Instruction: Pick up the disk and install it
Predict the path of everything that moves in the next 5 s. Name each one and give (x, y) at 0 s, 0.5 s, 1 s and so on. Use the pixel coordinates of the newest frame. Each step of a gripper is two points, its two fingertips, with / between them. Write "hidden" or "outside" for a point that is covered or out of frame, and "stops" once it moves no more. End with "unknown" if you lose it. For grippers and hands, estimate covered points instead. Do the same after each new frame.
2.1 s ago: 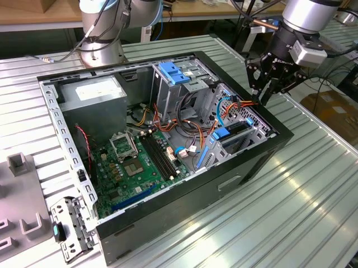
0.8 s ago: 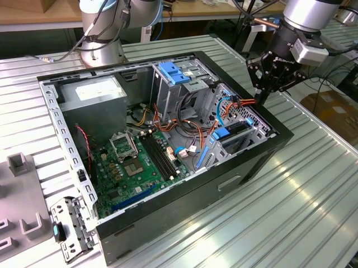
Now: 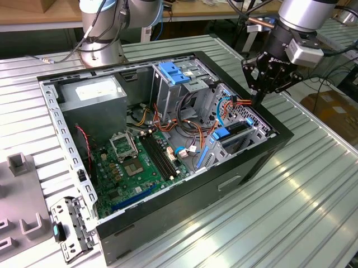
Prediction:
black SATA power plug with coloured wires: (255, 103) (254, 104) (253, 104) (252, 105) (251, 105) (250, 105) (250, 106) (248, 106) (247, 107) stops
gripper: (254, 101)/(257, 101) (253, 101)/(256, 102) (252, 102)/(255, 103) (252, 102)/(255, 103) (250, 103)/(253, 104) (250, 103)/(252, 104) (250, 103)/(252, 104) (248, 104)/(250, 105) (247, 104)/(249, 106) stops

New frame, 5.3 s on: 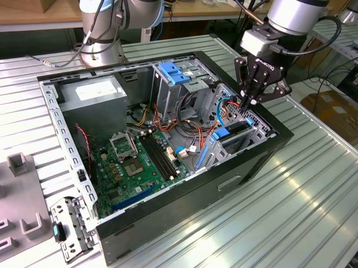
black SATA power plug with coloured wires: (243, 108) (243, 108) (242, 110) (241, 112) (240, 114) (239, 115) (239, 116) (239, 118) stops
gripper: (244, 106)/(246, 108) (243, 106)/(245, 108) (245, 109)/(247, 111) (242, 110)/(244, 112) (241, 112)/(243, 114) (240, 114)/(242, 116) (240, 114)/(242, 116) (240, 115)/(242, 117) stops

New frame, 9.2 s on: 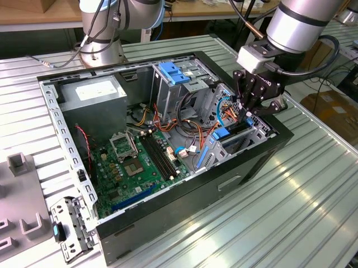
gripper: (242, 118)/(242, 118) (242, 118)/(242, 118) (241, 118)/(241, 118) (245, 111)/(245, 111) (243, 112)/(243, 112) (244, 109)/(244, 109) (242, 103)/(242, 104) (238, 98)/(239, 98) (235, 95)/(235, 95) stops

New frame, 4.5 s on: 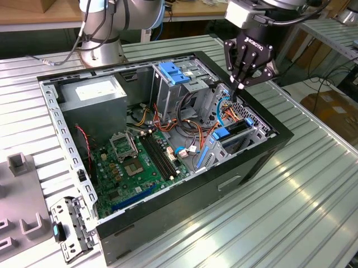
black SATA data plug with blue cable: (234, 98) (234, 98) (234, 99) (234, 99) (234, 99) (233, 100) (232, 101) (232, 104) (232, 107) (233, 112) (234, 116)
gripper: (234, 94)/(234, 94) (233, 93)/(233, 93) (232, 93)/(236, 97) (232, 97)/(237, 101) (233, 100)/(235, 102) (231, 100)/(237, 103) (233, 101)/(235, 103) (234, 105)/(236, 106) (231, 107)/(234, 109) (232, 111)/(234, 113) (234, 115)/(236, 117)

